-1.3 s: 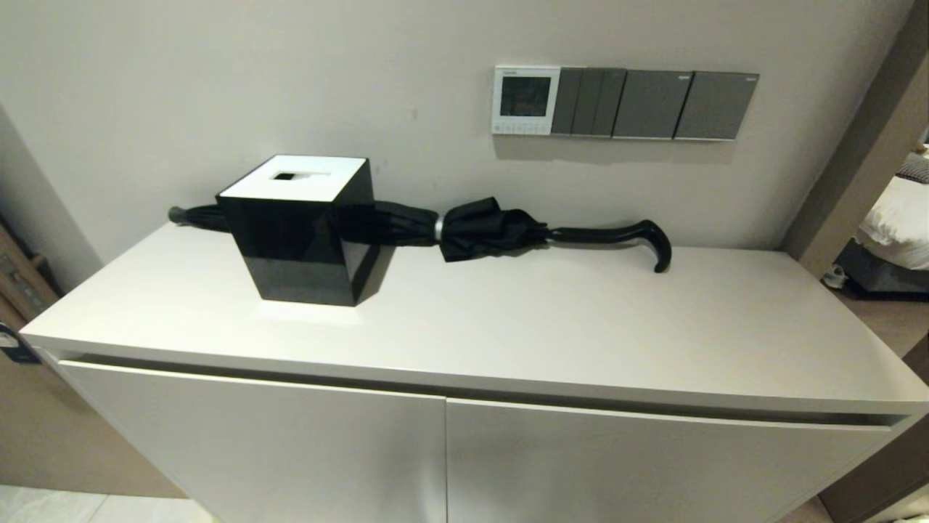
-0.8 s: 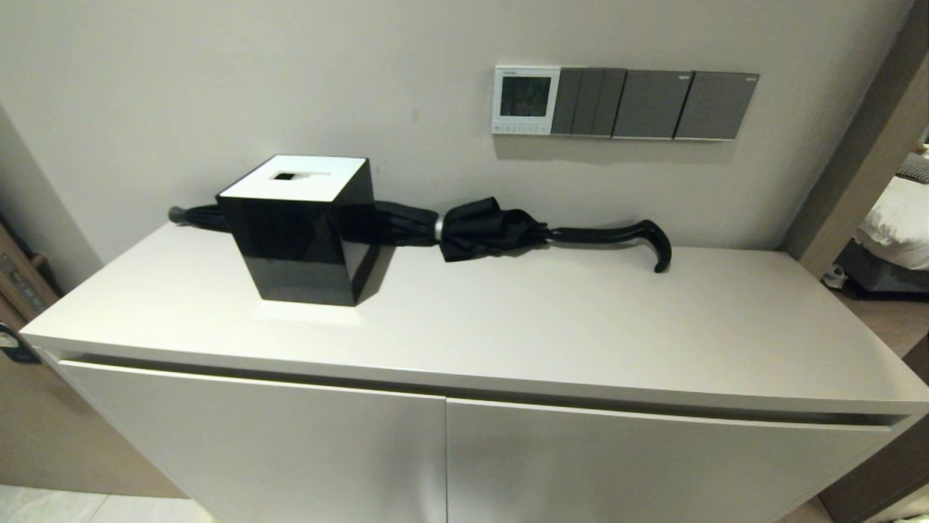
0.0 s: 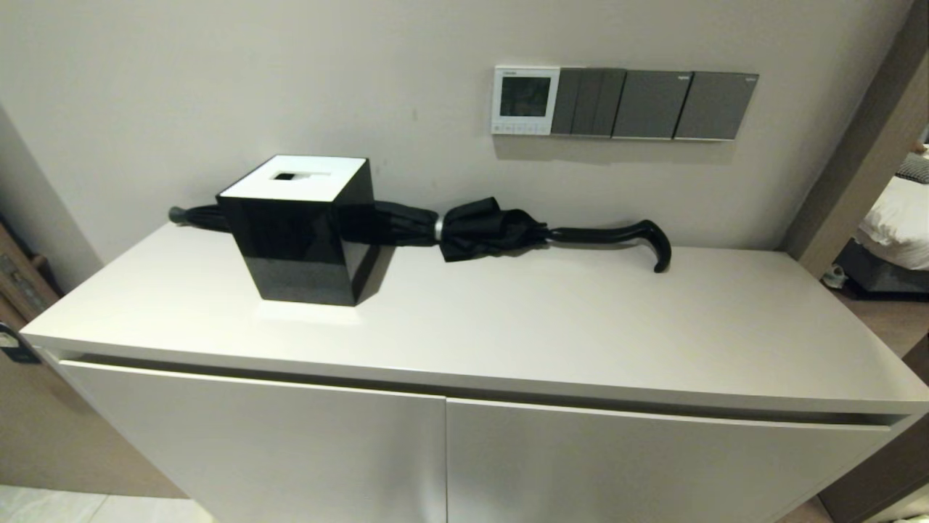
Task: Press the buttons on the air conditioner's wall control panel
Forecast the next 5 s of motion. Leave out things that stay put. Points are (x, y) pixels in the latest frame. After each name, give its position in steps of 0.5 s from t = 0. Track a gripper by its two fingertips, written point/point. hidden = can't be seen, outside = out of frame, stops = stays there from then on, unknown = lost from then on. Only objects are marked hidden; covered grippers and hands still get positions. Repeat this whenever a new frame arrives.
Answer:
robot's right gripper: outside outside (701, 120)/(703, 120) (602, 140)/(604, 141) (565, 133)/(567, 134) (555, 131)/(558, 131) (547, 128)/(549, 129) (537, 126)/(539, 126) (535, 129)/(537, 129) (530, 132)/(532, 132) (519, 130)/(521, 130)

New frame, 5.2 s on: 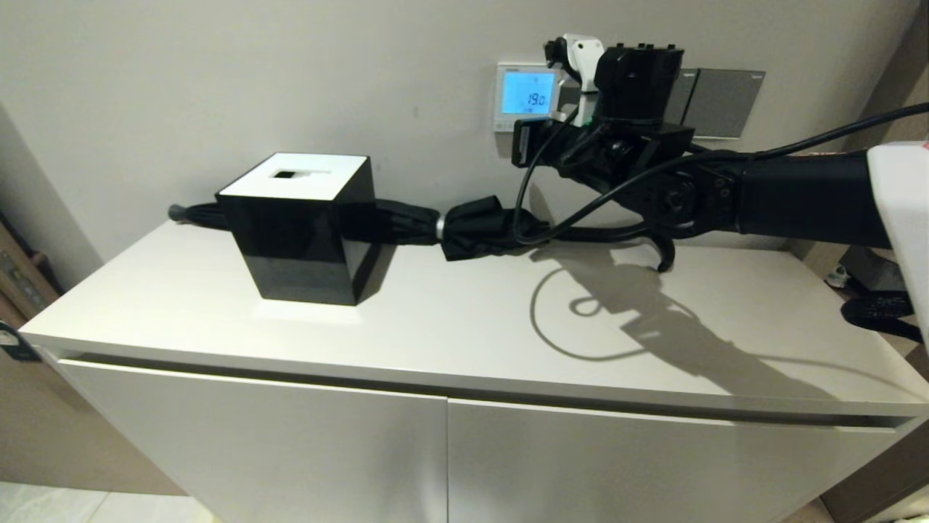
robot's right gripper: (516, 124)/(518, 123) (506, 122)/(509, 121) (505, 132)/(508, 132) (516, 136)/(518, 135) (523, 135)/(525, 135) (526, 131)/(528, 130) (530, 127)/(533, 127) (547, 127)/(550, 126) (551, 130)/(553, 130) (542, 132)/(545, 132) (536, 130)/(539, 130)

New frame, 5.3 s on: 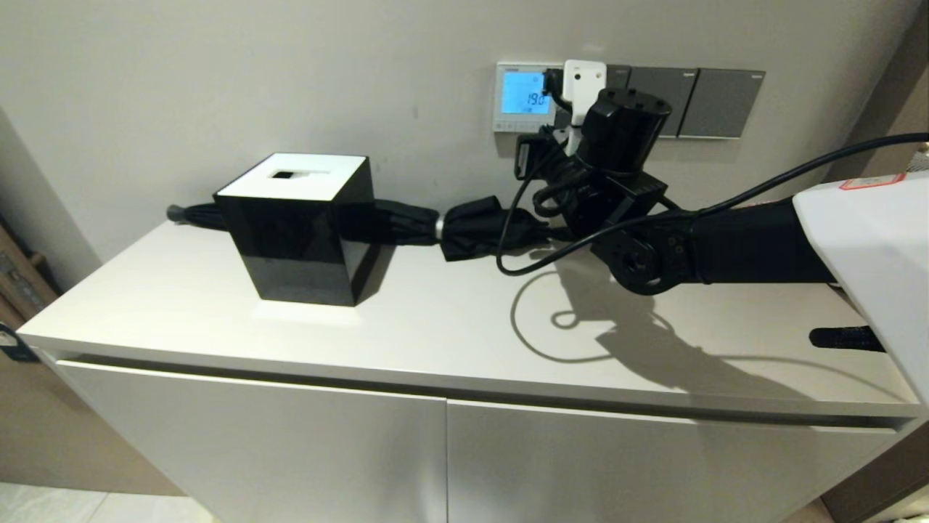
robot's right gripper: (534, 126)/(536, 126) (529, 126)/(531, 126) (524, 126)/(526, 125) (520, 130)/(523, 130) (519, 128)/(521, 127) (519, 134)/(521, 133) (521, 129)/(523, 129) (537, 117)/(539, 117) (591, 80)/(594, 80) (682, 94)/(686, 94) (925, 130)/outside

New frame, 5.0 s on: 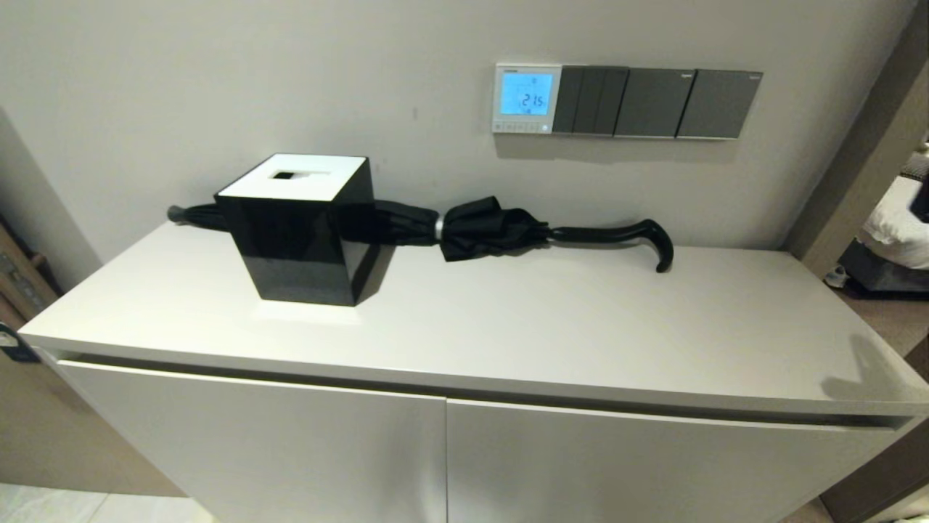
robot's right gripper: (925, 130)/outside outside outside outside outside outside outside outside outside outside outside

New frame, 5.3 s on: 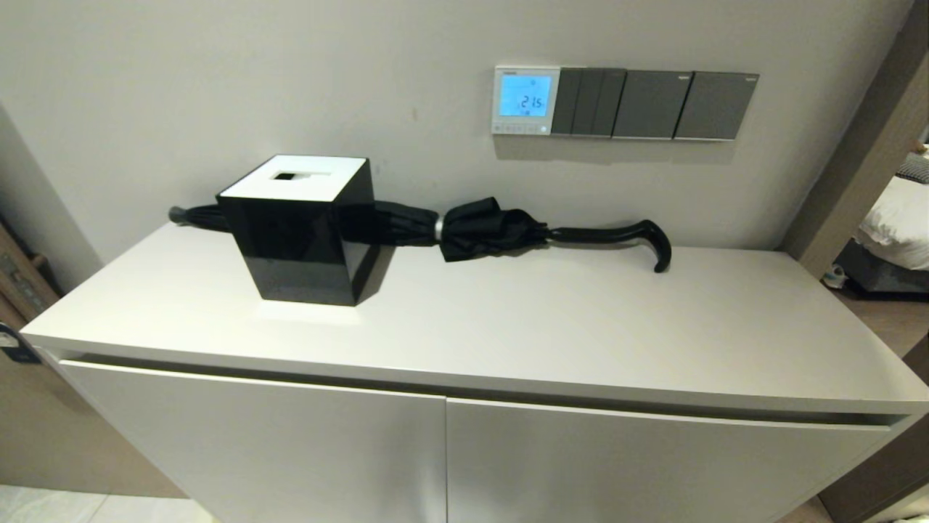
robot's right gripper: outside outside outside (848, 133)/(851, 133) (724, 133)/(726, 133) (678, 139)/(681, 139) (666, 144)/(668, 144) (662, 144)/(665, 144) (637, 137)/(639, 137) (582, 152)/(585, 152) (579, 146)/(581, 145)

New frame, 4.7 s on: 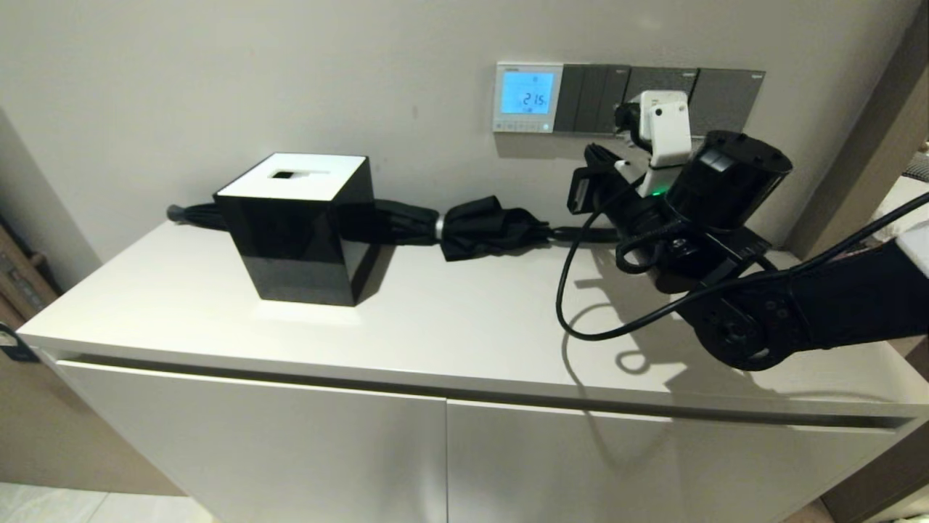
robot's right gripper: (580, 147)/(582, 147) (577, 145)/(579, 145) (576, 146)/(578, 145) (578, 144)/(581, 143) (565, 139)/(567, 139) (558, 133)/(561, 132) (550, 130)/(552, 130) (547, 126)/(549, 126) (541, 123)/(543, 123) stops

